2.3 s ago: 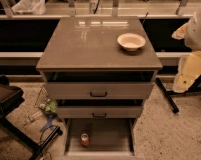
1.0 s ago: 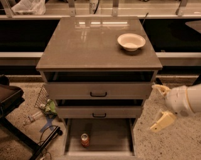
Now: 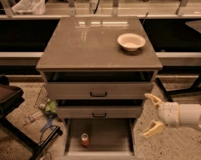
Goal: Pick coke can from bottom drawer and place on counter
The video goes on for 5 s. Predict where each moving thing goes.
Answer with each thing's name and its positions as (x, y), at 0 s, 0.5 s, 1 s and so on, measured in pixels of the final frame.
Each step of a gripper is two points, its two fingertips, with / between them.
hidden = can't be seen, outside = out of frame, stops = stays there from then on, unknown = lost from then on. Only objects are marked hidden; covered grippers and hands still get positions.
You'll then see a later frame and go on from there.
robot gripper: (145, 95)/(141, 135) (133, 98)/(128, 136) (117, 104)/(111, 139) (106, 116)/(102, 149) (99, 126)/(95, 156) (98, 125)/(94, 155) (92, 125)/(90, 153) (90, 123)/(88, 150) (89, 122)/(87, 149) (86, 125)/(85, 149) (82, 132)/(82, 145)

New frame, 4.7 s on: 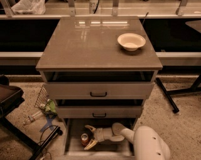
red coke can: (85, 140) (85, 140) (85, 140) (85, 141) (86, 140) (89, 139) (94, 137) (100, 130) (104, 124) (107, 118) (109, 108)
robot gripper: (85, 126)/(84, 149) (82, 132)/(81, 144) (81, 133)/(81, 144) (81, 134)/(81, 144) (82, 134)/(82, 144) (85, 132)/(85, 143) (91, 128)/(90, 140) (98, 121)/(96, 133) (101, 114)/(99, 126) (104, 107)/(101, 120) (107, 97)/(103, 109)

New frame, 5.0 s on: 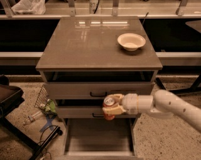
red coke can: (109, 108) (112, 91) (115, 73) (113, 53) (110, 40) (108, 35) (104, 19) (97, 14) (96, 20) (97, 25) (97, 26)
robot gripper: (107, 97)/(103, 109) (110, 79)/(105, 90) (112, 61)/(107, 71) (110, 41)/(105, 50) (106, 26)/(101, 37) (105, 21)/(100, 31) (100, 6)/(96, 13) (94, 2)/(89, 7) (94, 9)/(89, 14) (95, 15)/(90, 19) (94, 15)/(90, 20)

